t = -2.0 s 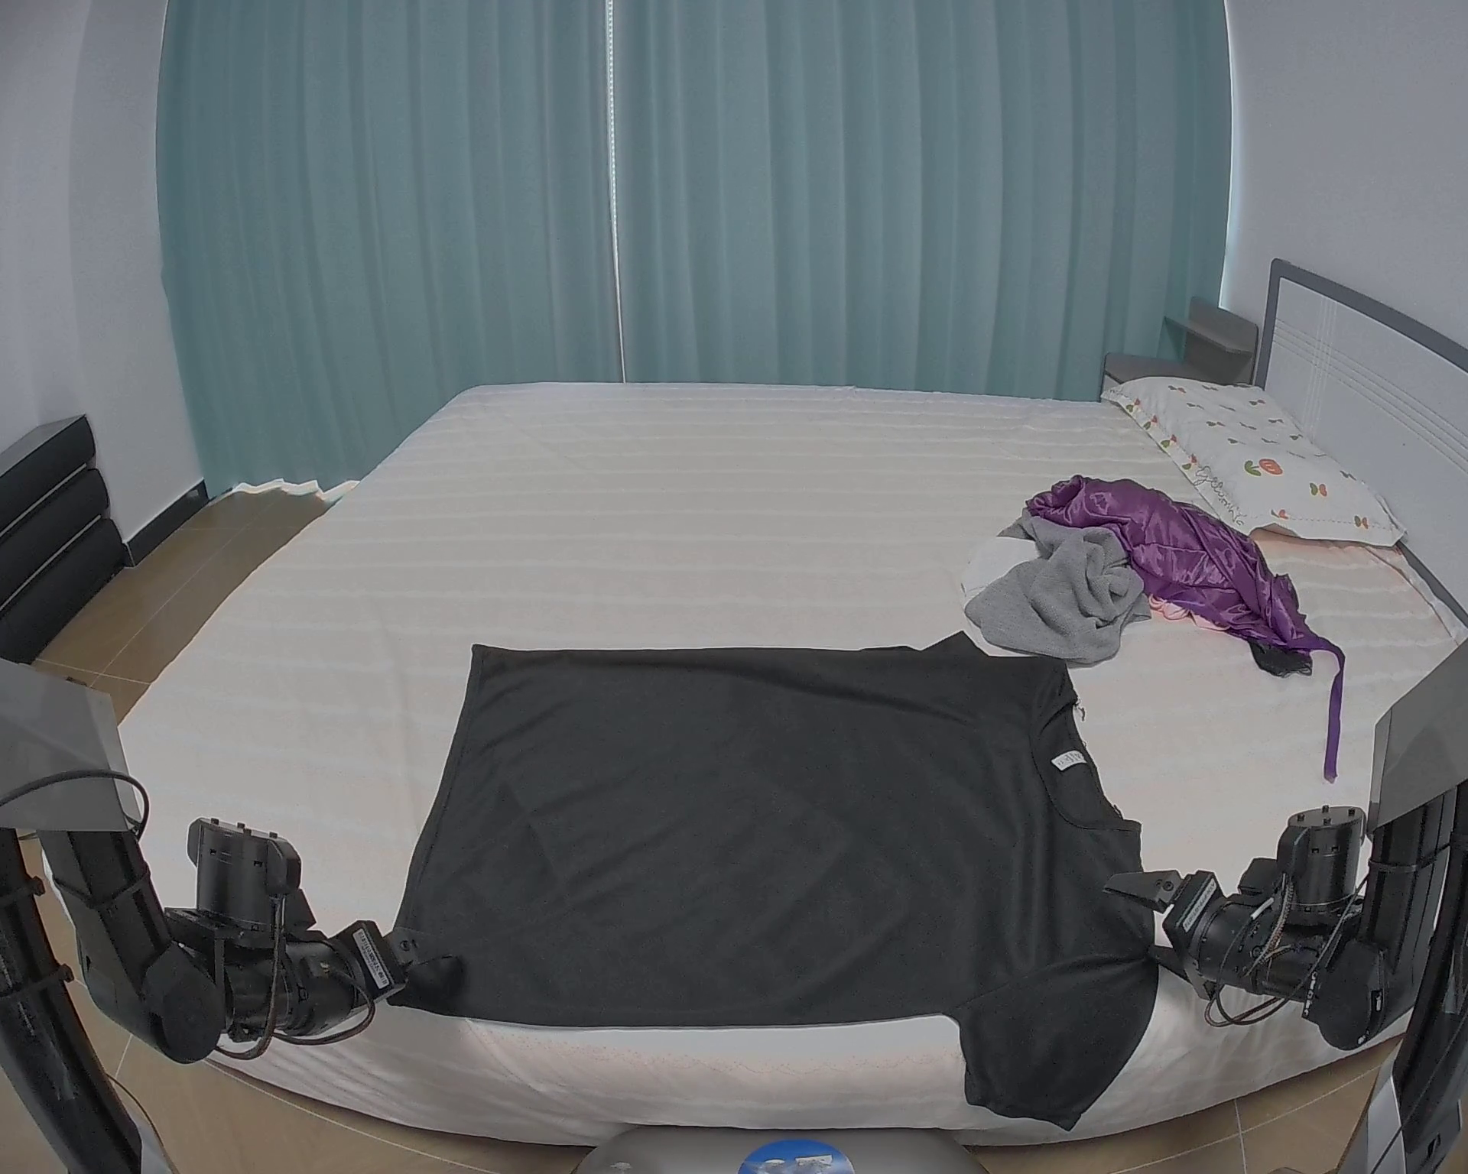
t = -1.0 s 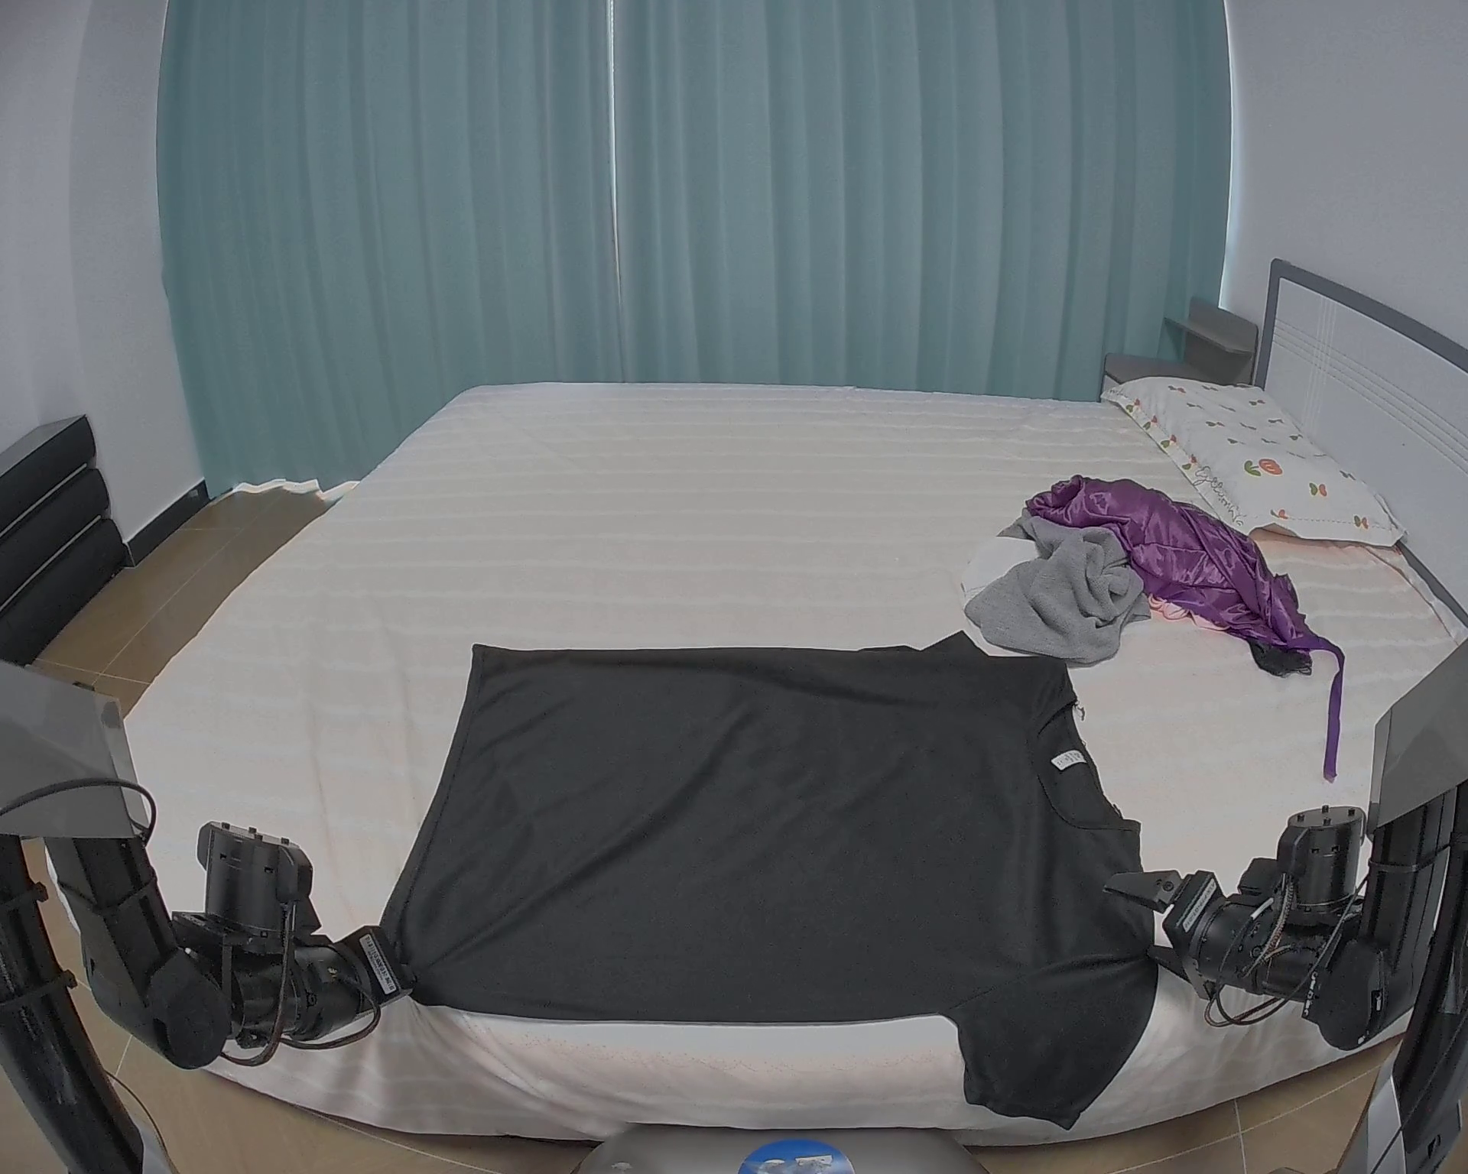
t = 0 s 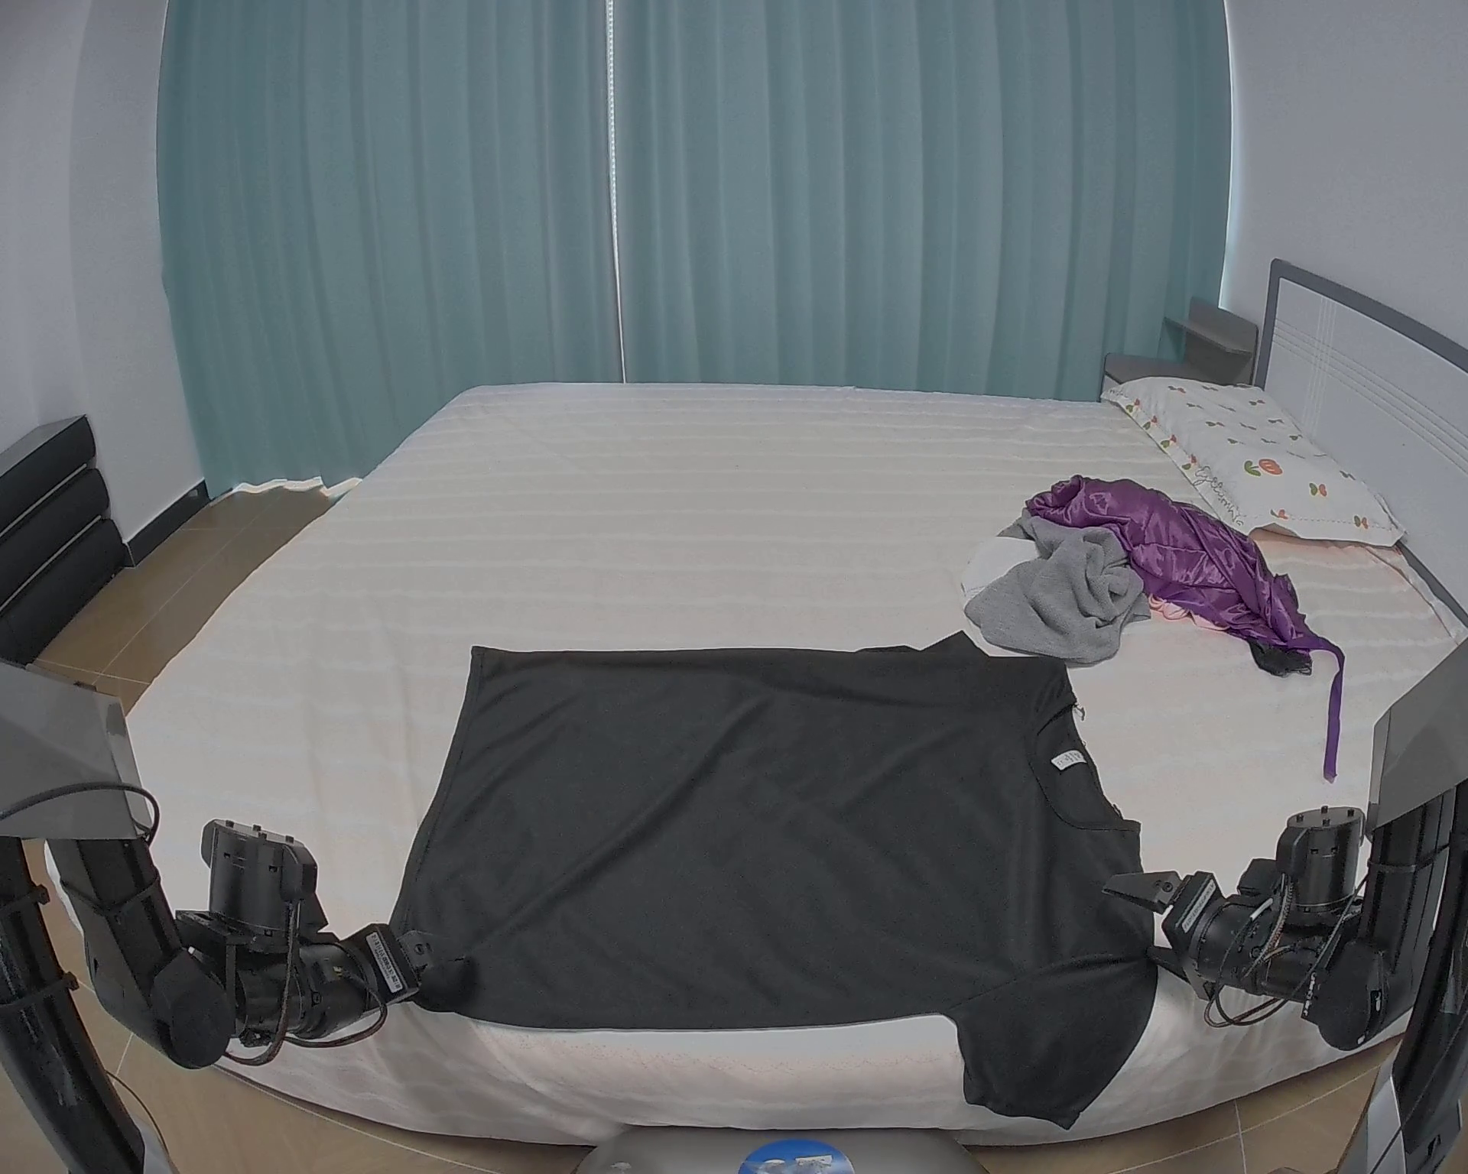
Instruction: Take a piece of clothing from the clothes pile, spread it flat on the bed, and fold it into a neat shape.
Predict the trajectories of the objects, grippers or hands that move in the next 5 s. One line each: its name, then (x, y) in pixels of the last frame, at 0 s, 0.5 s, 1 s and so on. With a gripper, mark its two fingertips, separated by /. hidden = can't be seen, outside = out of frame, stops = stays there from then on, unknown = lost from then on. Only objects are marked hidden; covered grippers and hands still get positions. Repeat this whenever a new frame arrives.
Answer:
robot's left gripper: (376, 991)/(457, 948) (410, 973)/(415, 970) (404, 961)/(409, 958) stops
robot's right gripper: (1112, 887)/(1152, 953) (1112, 887)/(1152, 953) (1111, 892)/(1153, 955) (1124, 892)/(1174, 948) (1130, 896)/(1149, 917) (1133, 842)/(1136, 845) (1107, 814)/(1145, 857) (1108, 903)/(1158, 934) (1081, 940)/(1132, 965) (1095, 942)/(1129, 958) (1131, 930)/(1134, 931)

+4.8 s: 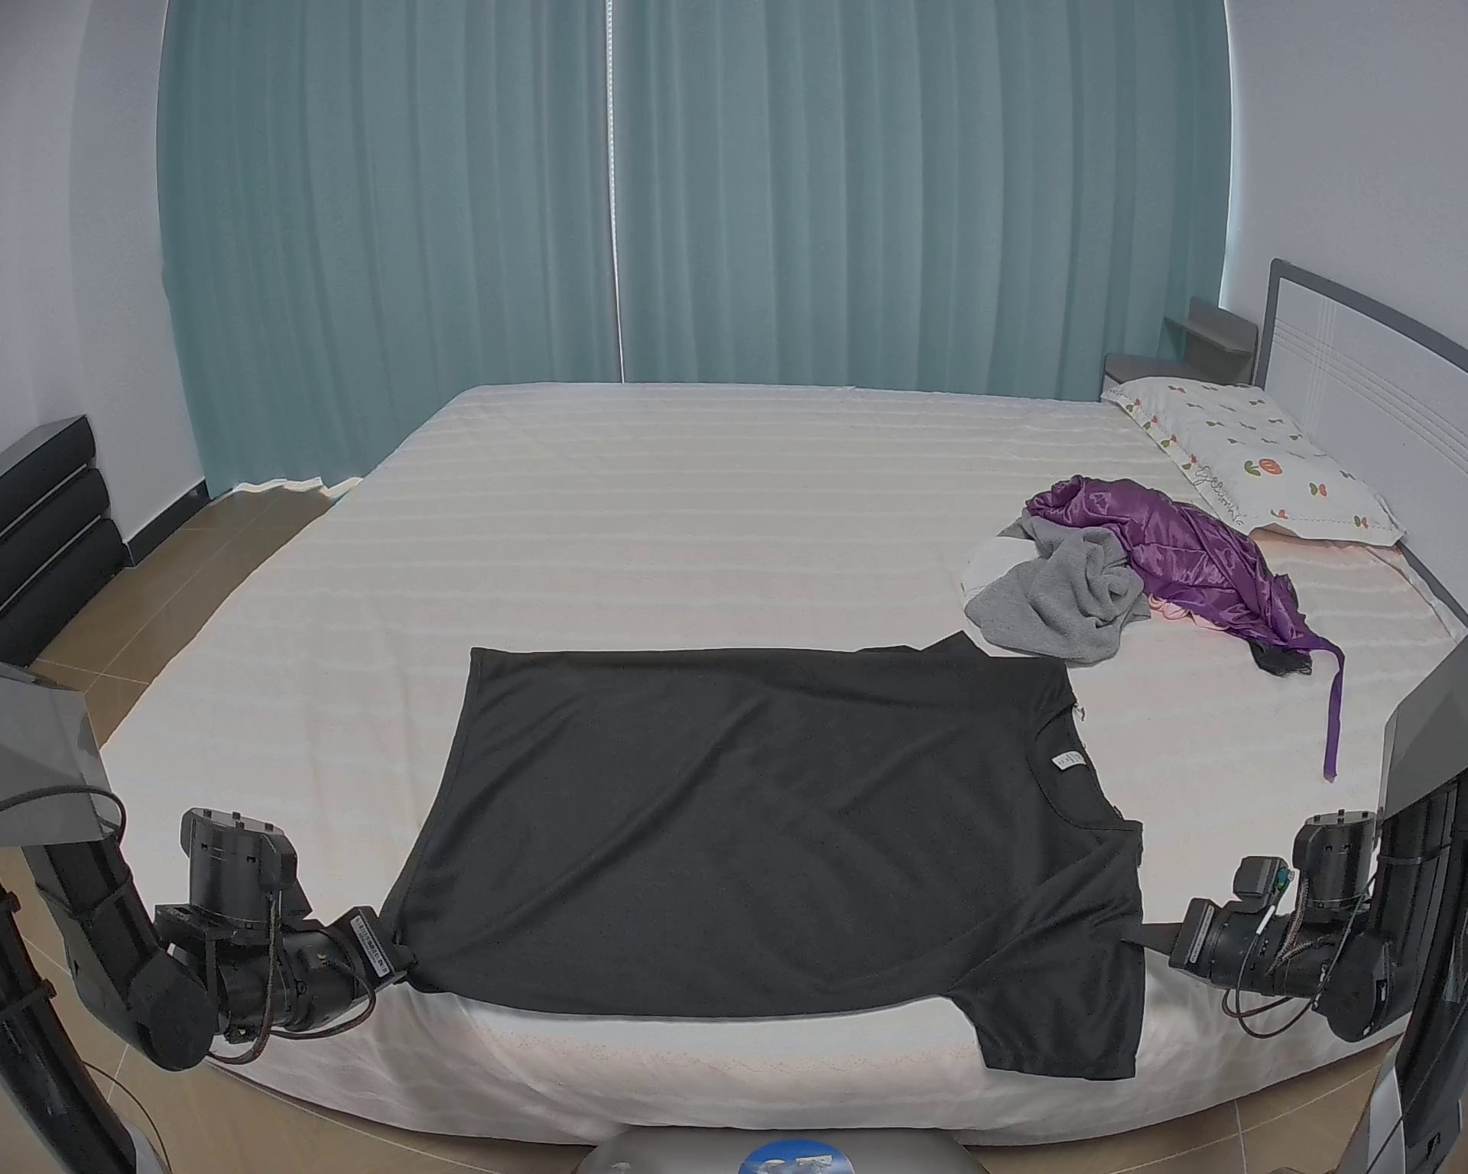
black T-shirt: (784, 842) (789, 842) (789, 853) (789, 864) (789, 875) (789, 885) (789, 892) (789, 896) (792, 886) (801, 855) (802, 854)
robot's left gripper: (403, 956)/(407, 953) (401, 960)/(405, 957) (385, 979)/(390, 977) (379, 995)/(384, 994) (367, 1020)/(373, 1019) (360, 1027)/(365, 1026) (354, 1036)/(360, 1034) (352, 1048)/(358, 1047) (347, 992)/(353, 991) (351, 904)/(356, 902) (347, 887)/(352, 884)
robot's right gripper: (1127, 933)/(1130, 934) (1148, 952)/(1151, 954) (1173, 981)/(1176, 982) (1188, 1000)/(1191, 1001) (1196, 1001)/(1199, 1002) (1208, 1011)/(1211, 1012) (1214, 1007)/(1217, 1008) (1221, 1014)/(1224, 1015) (1230, 983)/(1233, 983) (1238, 939)/(1241, 940) (1239, 929)/(1242, 930)

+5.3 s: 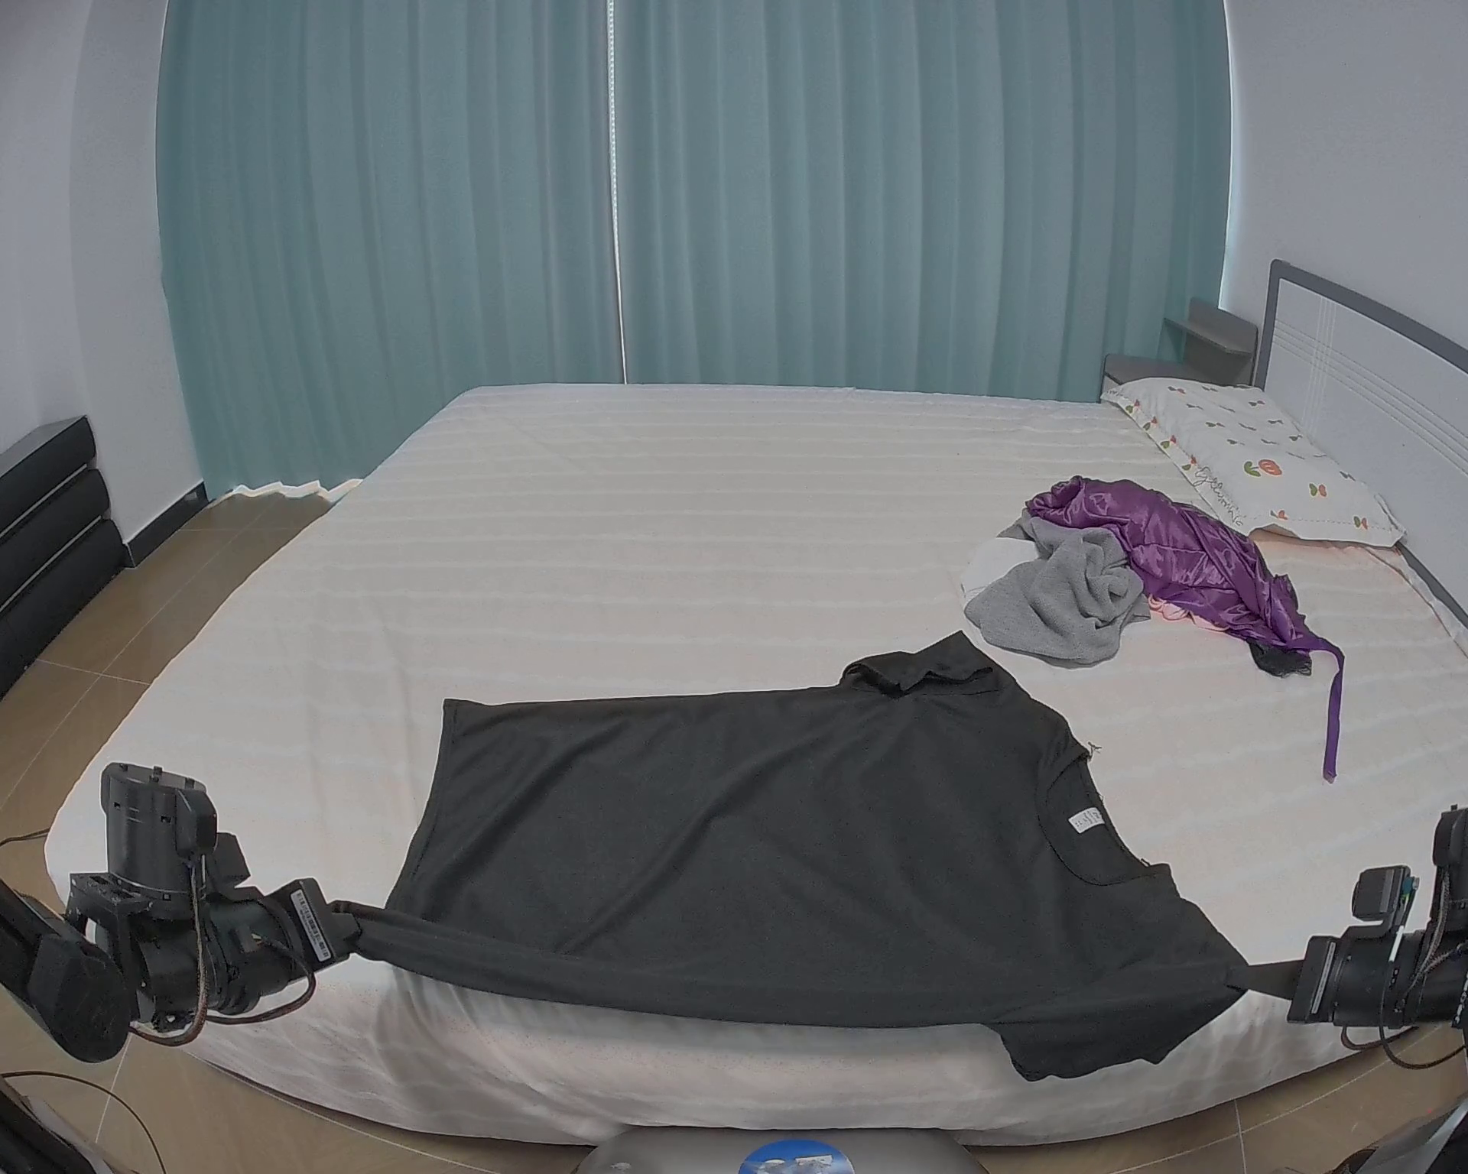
robot's left gripper: (344, 924)/(350, 922) (337, 968)/(342, 966) (326, 1019)/(331, 1017) (335, 917)/(341, 915) (363, 870)/(368, 867) (372, 854)/(377, 851) (365, 876)/(371, 873) (390, 852)/(395, 849) (425, 850)/(430, 846) (391, 874)/(469, 814) (376, 853)/(447, 777)
robot's right gripper: (1231, 977)/(1234, 977) (1233, 1030)/(1236, 1030) (1237, 1046)/(1240, 1045) (1244, 981)/(1247, 981) (1220, 886)/(1223, 887) (1195, 844)/(1199, 845) (1182, 850)/(1186, 852) (1157, 828)/(1161, 829) (1129, 826)/(1132, 828) (1094, 815)/(1157, 855) (1119, 750)/(1161, 811)

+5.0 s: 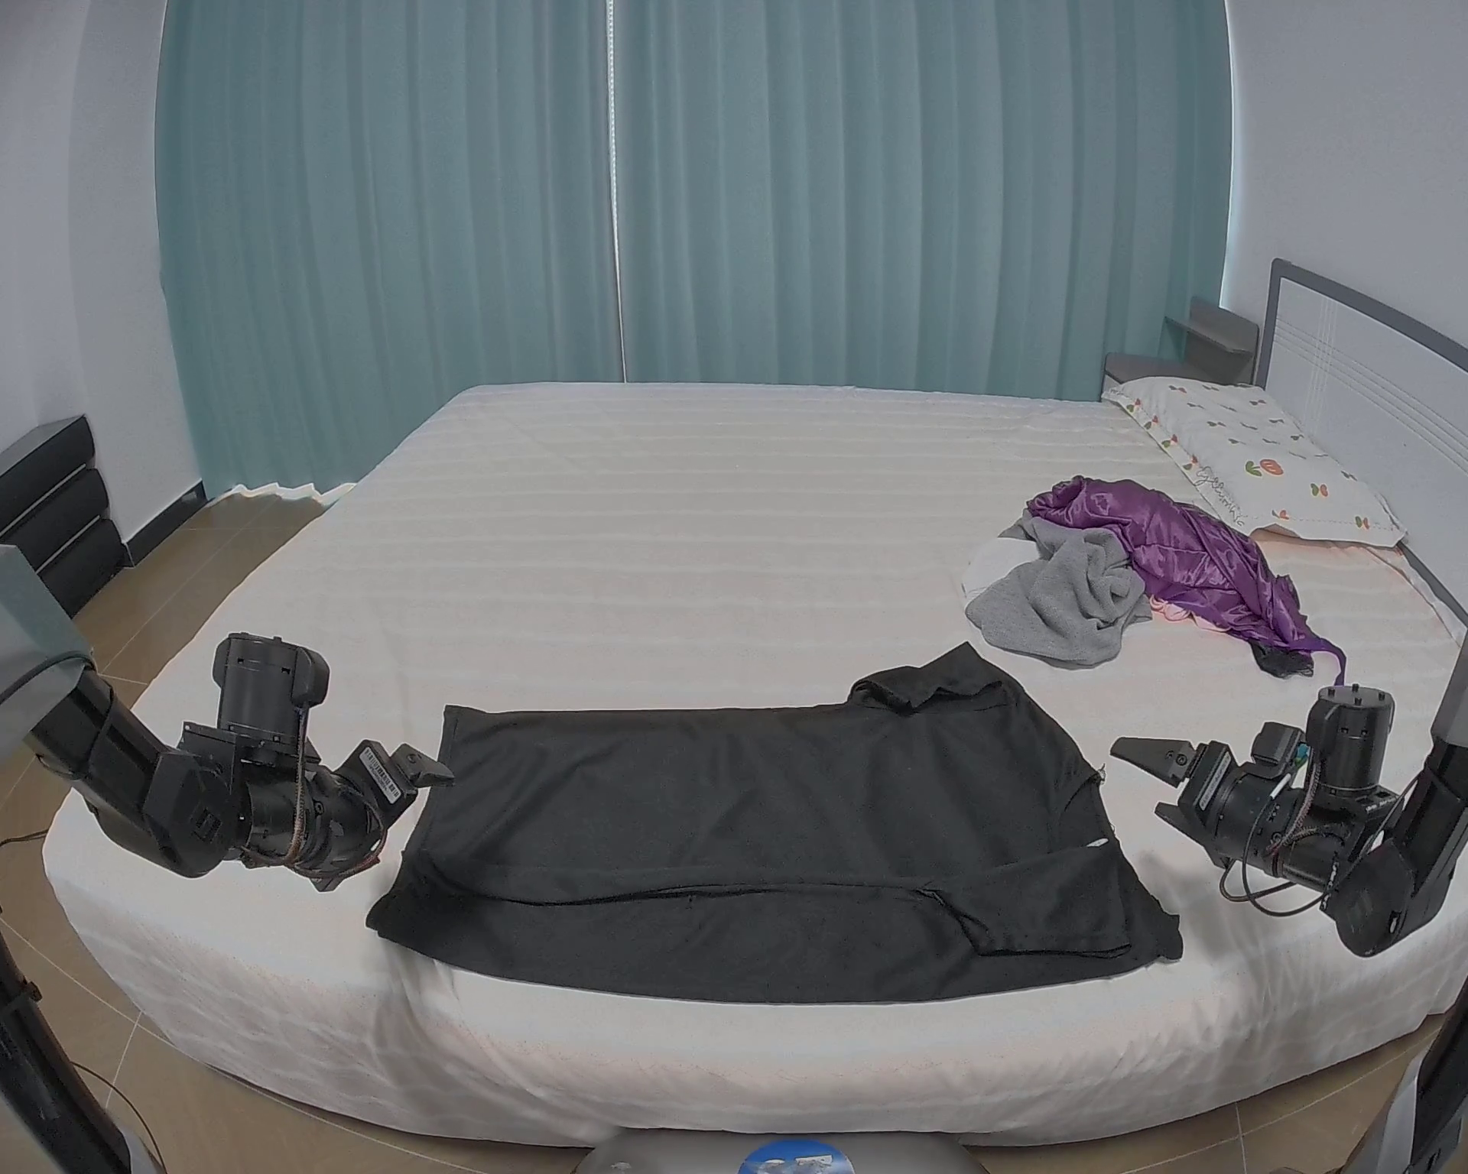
robot's left gripper: (376, 853)/(447, 777) (408, 879)/(480, 799) (471, 931)/(555, 860) (466, 913)/(548, 844) (456, 855)/(524, 776) (430, 833)/(494, 753) (407, 860)/(486, 796) (428, 856)/(476, 820) (431, 847)/(436, 843) stops
robot's right gripper: (1119, 750)/(1161, 811) (1113, 796)/(1142, 867) (1100, 816)/(1128, 890) (1097, 821)/(1125, 895) (1097, 822)/(1126, 896) (1096, 827)/(1125, 900) (1094, 832)/(1124, 905) (1093, 833)/(1124, 906) (1085, 835)/(1125, 898) (1053, 810)/(1100, 861) (1064, 832)/(1110, 884)

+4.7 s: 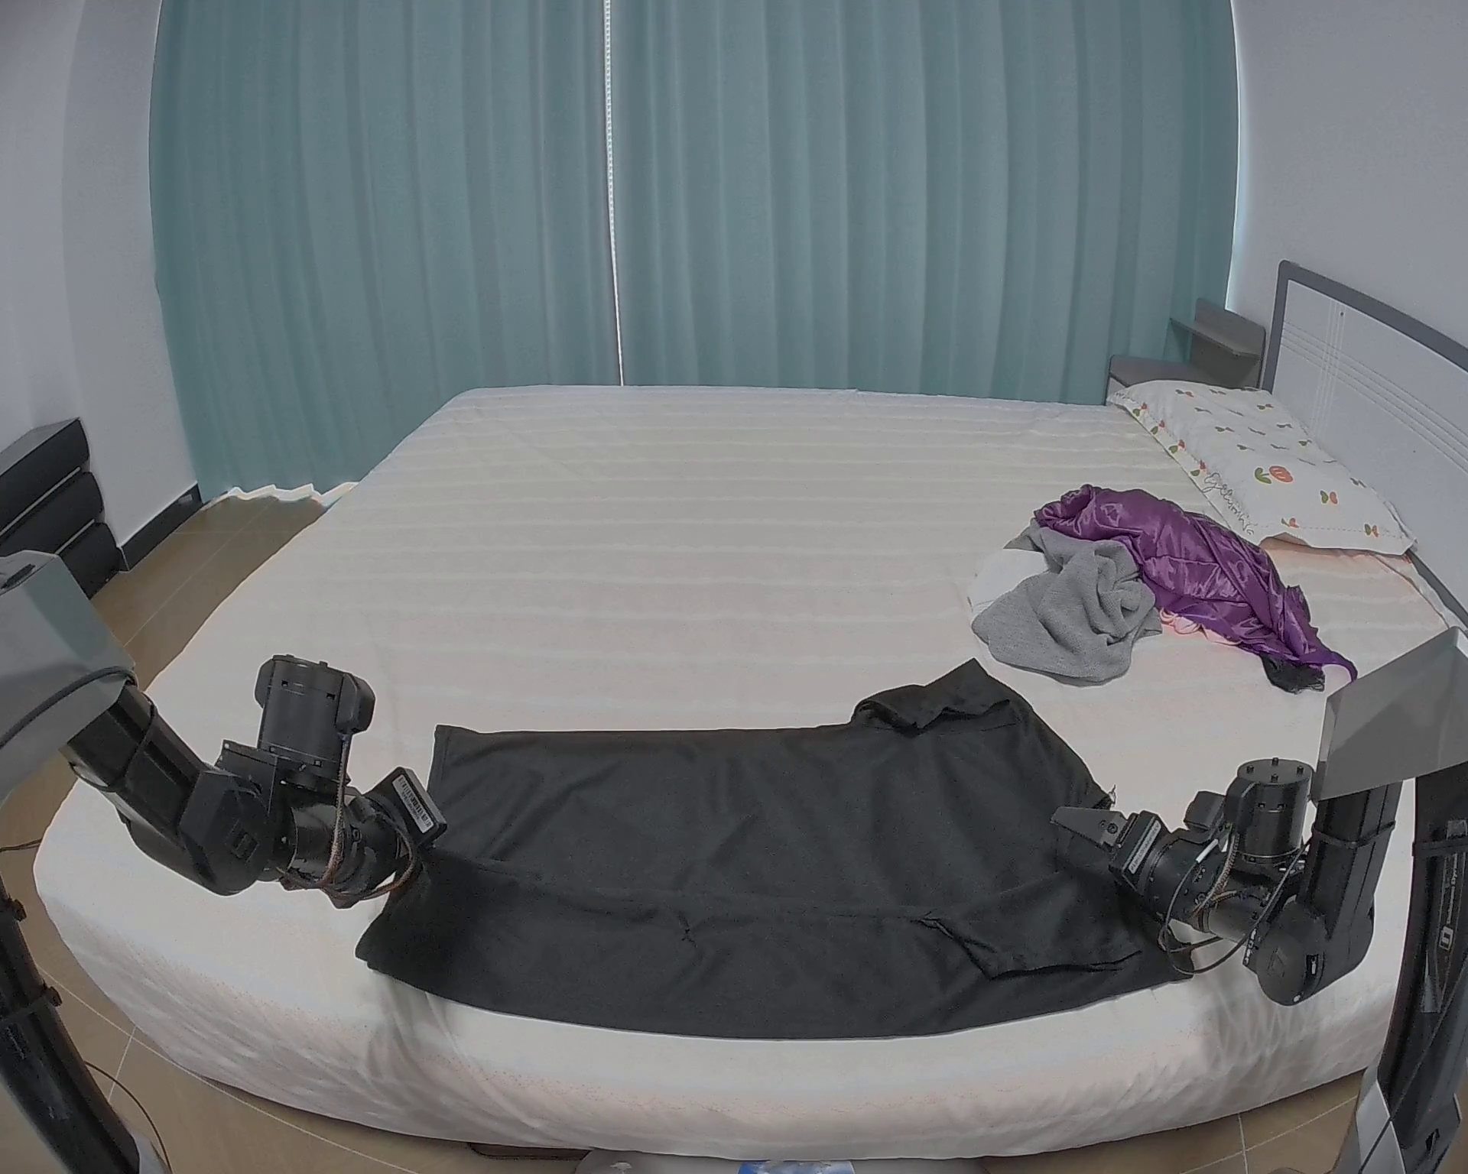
robot's left gripper: (422, 841)/(427, 837) (422, 841)/(427, 837) (422, 841)/(427, 837) (421, 839)/(426, 835) (421, 839)/(426, 834) (421, 839)/(426, 835) (420, 840)/(425, 836) (400, 843)/(406, 839) (360, 870)/(365, 866) (342, 895)/(347, 891) (338, 924)/(344, 920)
robot's right gripper: (1060, 817)/(1106, 869) (1067, 836)/(1113, 888) (1059, 842)/(1105, 891) (1091, 838)/(1126, 881) (1106, 818)/(1139, 859) (1070, 843)/(1113, 874) (1104, 871)/(1107, 873) (1133, 869)/(1135, 870) (1171, 857)/(1173, 859) (1182, 882)/(1184, 884) (1192, 903)/(1194, 905)

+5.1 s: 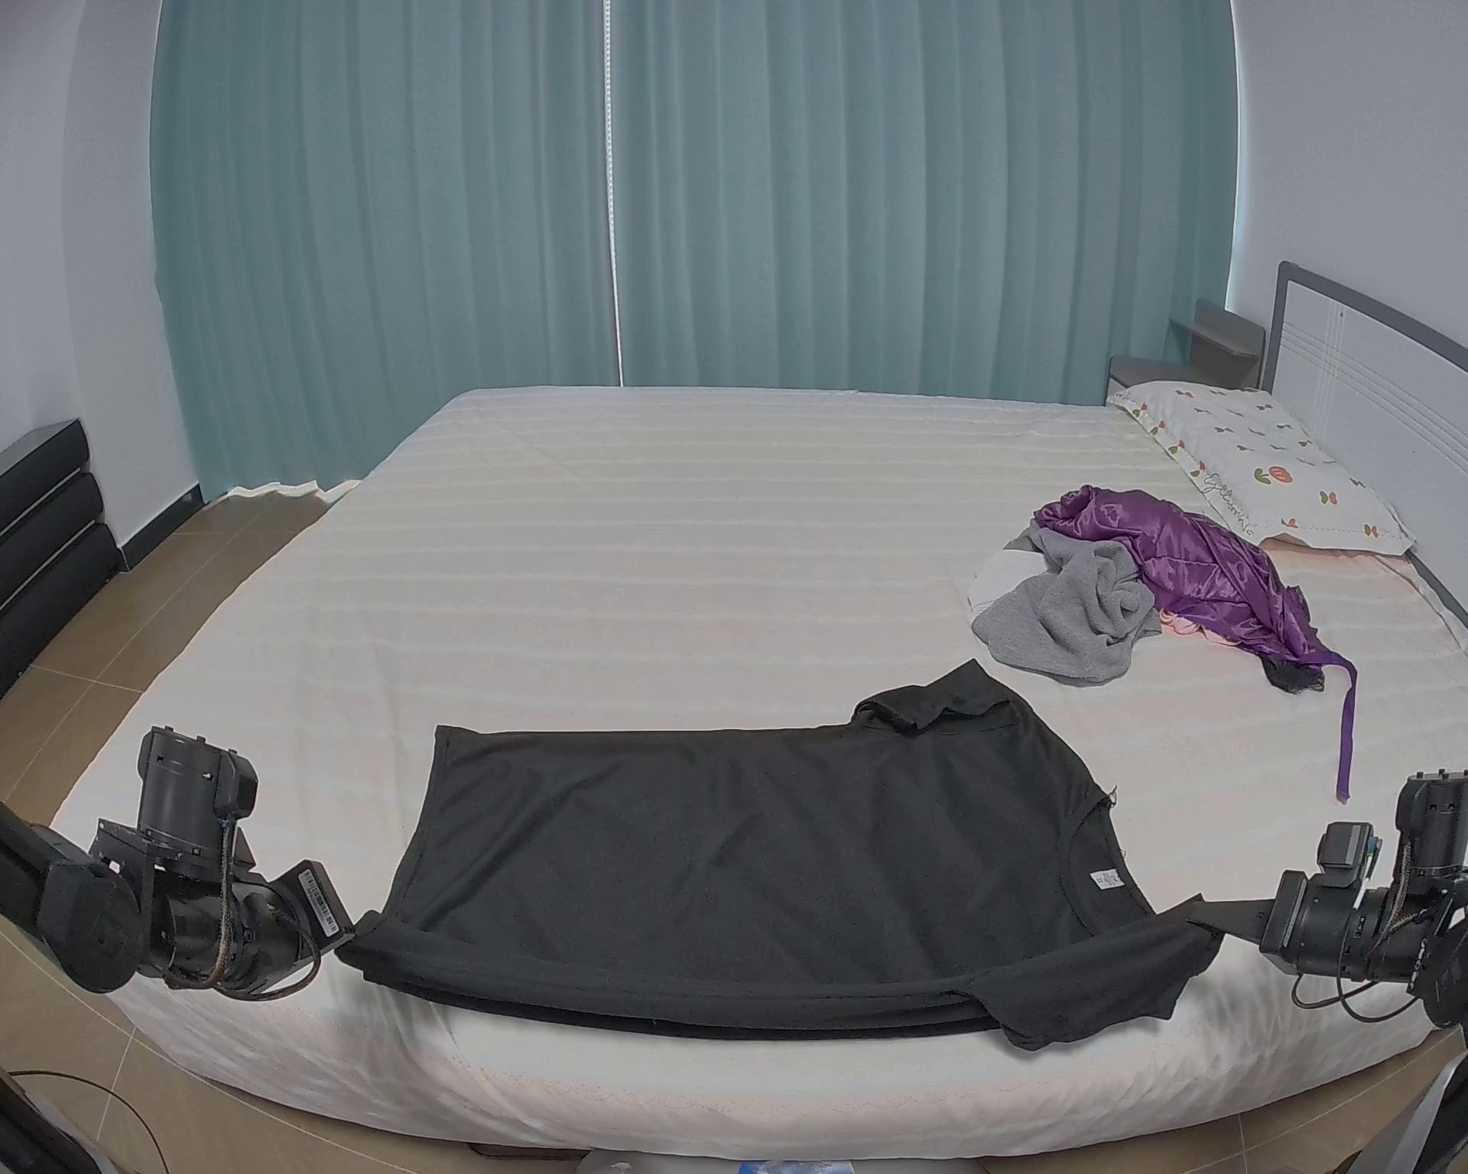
robot's left gripper: (338, 932)/(343, 929) (325, 938)/(330, 936) (358, 897)/(364, 894) (388, 879)/(394, 876) (410, 882)/(415, 879) (370, 903)/(456, 853) (362, 813)/(440, 749) (420, 718)/(486, 655) (422, 745)/(481, 686) (436, 743)/(469, 710) (436, 714)/(440, 711)
robot's right gripper: (1193, 912)/(1196, 914) (1201, 907)/(1203, 908) (1186, 876)/(1189, 877) (1150, 865)/(1153, 868) (1121, 864)/(1124, 866) (1090, 847)/(1140, 890) (1109, 780)/(1136, 850) (1106, 794)/(1126, 868) (1100, 803)/(1120, 875) stops

